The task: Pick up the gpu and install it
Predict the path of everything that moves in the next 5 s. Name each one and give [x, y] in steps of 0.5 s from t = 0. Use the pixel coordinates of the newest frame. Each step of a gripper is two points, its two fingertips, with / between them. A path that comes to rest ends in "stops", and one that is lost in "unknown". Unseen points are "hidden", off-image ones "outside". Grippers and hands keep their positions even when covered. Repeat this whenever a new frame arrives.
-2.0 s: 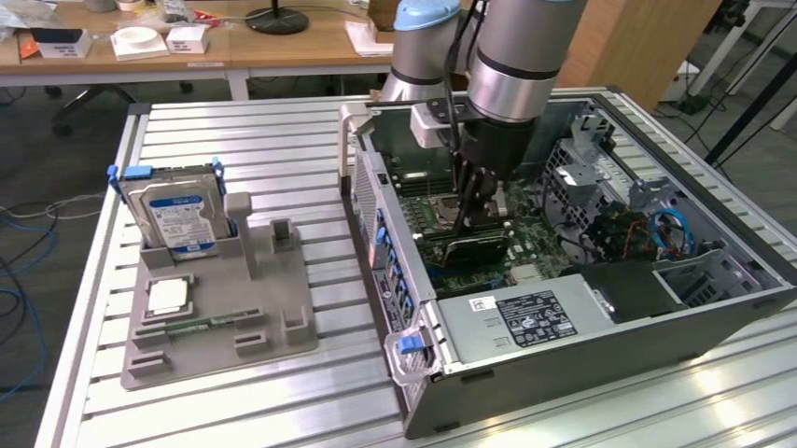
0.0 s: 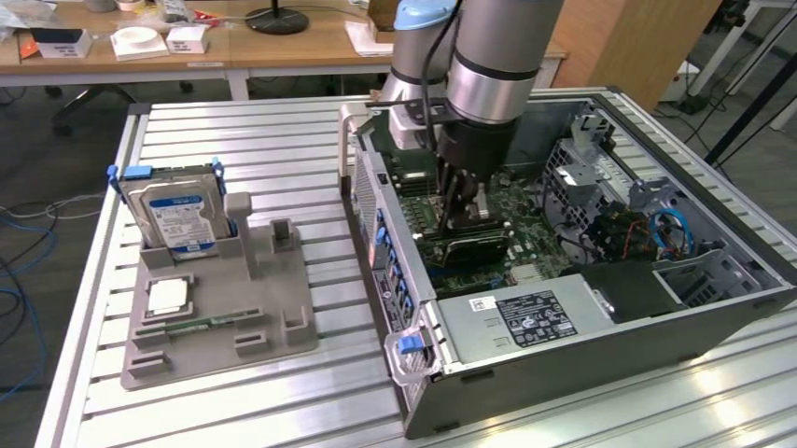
gripper: [446, 237]/[446, 237] [440, 238]/[440, 238] [435, 238]/[435, 239] [431, 239]/[431, 239] stops

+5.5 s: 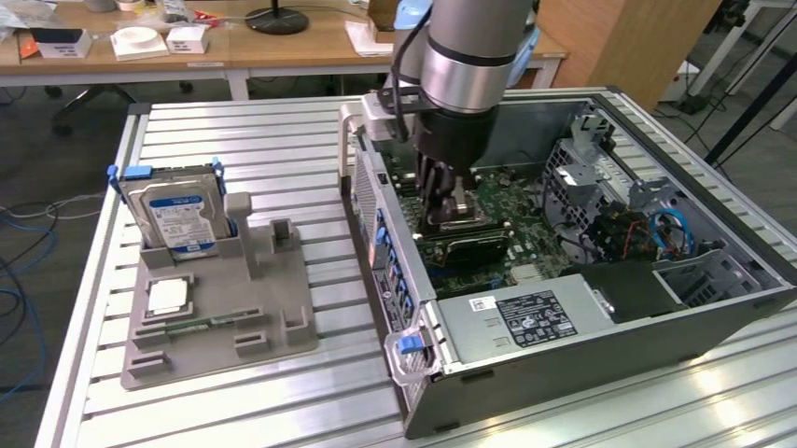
gripper: [427, 233]/[427, 233] [426, 233]/[426, 233] [424, 233]/[424, 234] [421, 234]/[421, 234] [419, 233]/[419, 233] [417, 232]/[417, 233] [413, 233]/[413, 233] stops

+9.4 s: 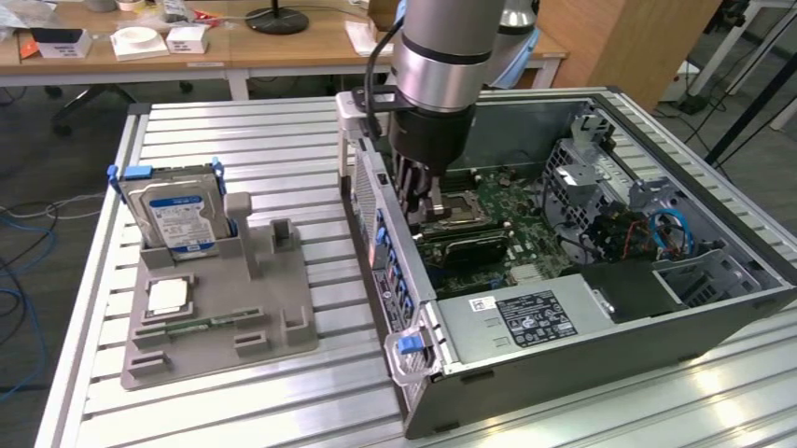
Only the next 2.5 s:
gripper: [406, 236]/[406, 236] [409, 235]/[409, 236] [414, 234]/[414, 235] [420, 233]/[420, 234] [426, 233]/[426, 233] [428, 232]/[428, 233]

